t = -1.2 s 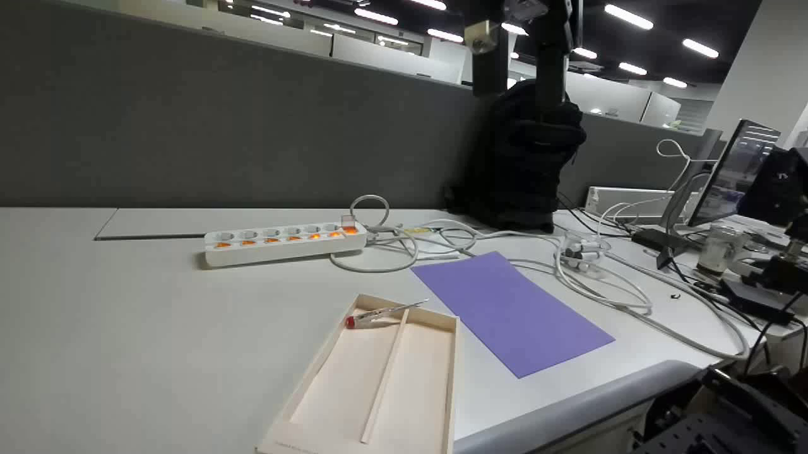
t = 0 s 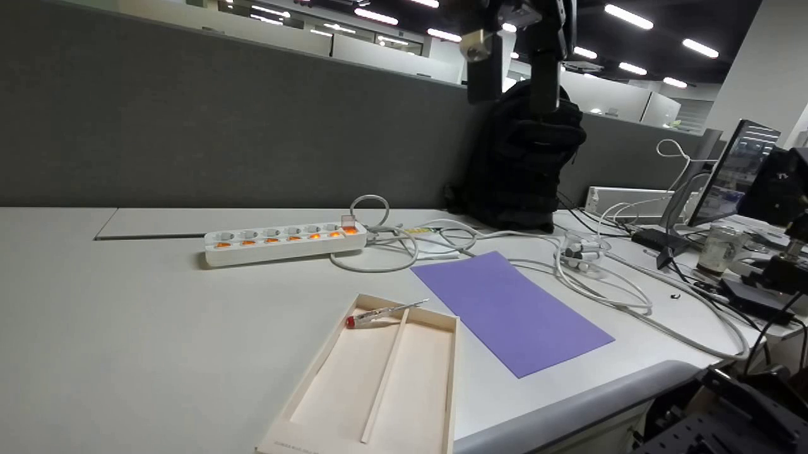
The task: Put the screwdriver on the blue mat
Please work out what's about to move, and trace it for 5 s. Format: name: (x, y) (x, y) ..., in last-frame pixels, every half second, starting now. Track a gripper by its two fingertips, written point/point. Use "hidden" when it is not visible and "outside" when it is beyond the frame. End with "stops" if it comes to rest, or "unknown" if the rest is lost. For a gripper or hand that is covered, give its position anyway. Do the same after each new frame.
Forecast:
gripper: (541, 111)/(488, 101) (471, 150)/(422, 164) (423, 191)/(377, 211) (390, 235)/(365, 258) (380, 230)/(357, 254) (377, 251)/(366, 282) (391, 271)/(391, 304) (396, 276)/(397, 310) (395, 291)/(396, 327) (389, 302)/(387, 339) (374, 303)/(370, 338)

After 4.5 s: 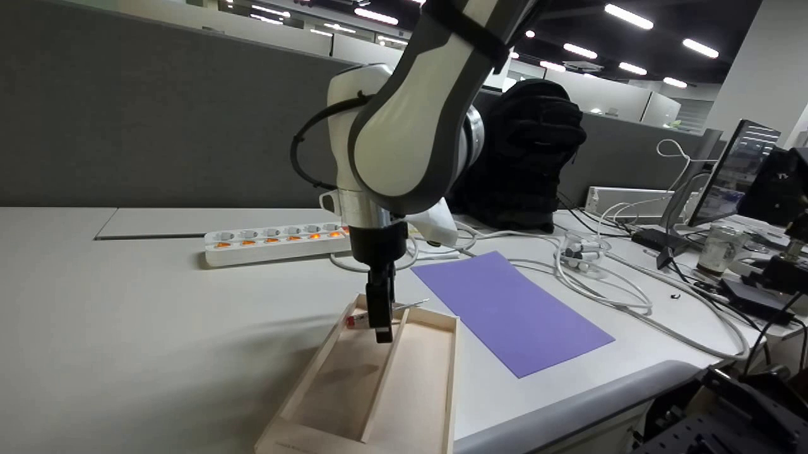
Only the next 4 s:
red-capped clear screwdriver: (377, 315) (377, 317) (378, 315) (384, 293) (402, 275) (454, 268) (505, 262) (511, 268) (487, 283)
gripper: (388, 303)/(386, 339) (374, 303)/(369, 338) (372, 317)/(369, 334) (374, 314)/(373, 321) (395, 262)/(393, 267) (469, 242)/(465, 247) (522, 258)/(517, 262) (511, 258)/(505, 260) (484, 275)/(477, 277)

